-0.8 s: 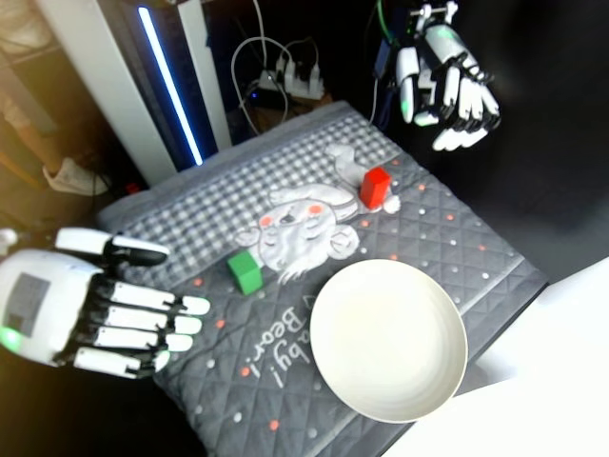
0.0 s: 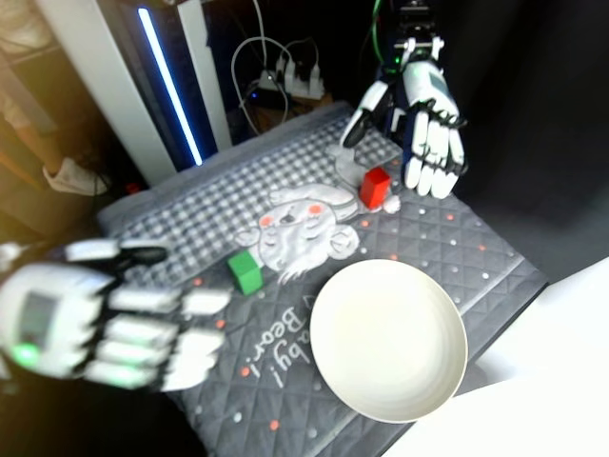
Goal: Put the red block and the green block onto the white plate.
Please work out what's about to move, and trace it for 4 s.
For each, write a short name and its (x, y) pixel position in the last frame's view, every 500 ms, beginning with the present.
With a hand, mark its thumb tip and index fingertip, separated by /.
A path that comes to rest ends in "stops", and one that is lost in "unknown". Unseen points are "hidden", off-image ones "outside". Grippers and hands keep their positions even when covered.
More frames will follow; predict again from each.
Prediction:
red block: (375, 188) (375, 188) (375, 188) (374, 188) (378, 194) (384, 203) (390, 219) (397, 259) (403, 300)
green block: (245, 272) (245, 272) (245, 272) (245, 271) hidden hidden hidden hidden (377, 340)
left robot hand: (165, 254)/(228, 299) (201, 241)/(273, 266) (224, 247)/(291, 267) (230, 261)/(285, 280) (246, 264)/(294, 280) (269, 262)/(315, 277) (289, 256)/(338, 268) (295, 230)/(365, 240) (301, 205)/(392, 211)
right robot hand: (345, 146)/(410, 187) (341, 153)/(396, 204) (340, 164)/(386, 217) (343, 172)/(375, 218) (350, 180)/(371, 218) (360, 192)/(372, 221) (368, 198)/(377, 222) (366, 185)/(399, 219) (365, 171)/(420, 217)

